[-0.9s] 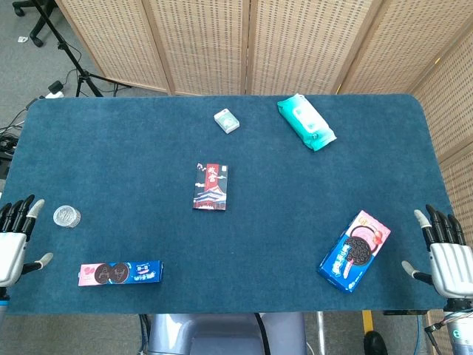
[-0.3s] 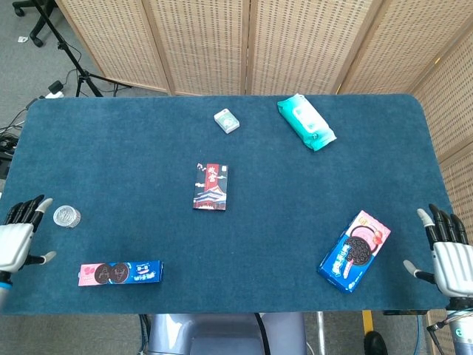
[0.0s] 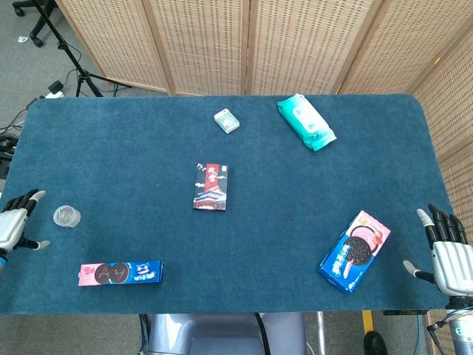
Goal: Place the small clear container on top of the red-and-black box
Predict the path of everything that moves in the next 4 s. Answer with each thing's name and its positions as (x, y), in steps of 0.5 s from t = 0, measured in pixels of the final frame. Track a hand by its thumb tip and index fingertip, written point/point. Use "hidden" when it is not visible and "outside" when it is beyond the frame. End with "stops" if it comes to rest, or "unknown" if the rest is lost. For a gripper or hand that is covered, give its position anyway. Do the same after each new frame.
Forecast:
small clear round container: (67, 217) (67, 217) (67, 217) (78, 201) (127, 176) (185, 174) (211, 182) stops
left robot hand: (50, 243)/(45, 192) (61, 233)/(61, 184) (65, 230)/(69, 202) (76, 214)/(80, 188) (125, 189)/(132, 163) (183, 187)/(192, 159) (207, 193)/(219, 165) (205, 197)/(220, 158) (178, 190)/(189, 139)
right robot hand: (404, 261)/(418, 210) (406, 261)/(421, 209) (408, 260)/(423, 209) (409, 260)/(424, 209) (412, 257)/(429, 206) (418, 253)/(438, 201) (421, 251)/(443, 200) stops

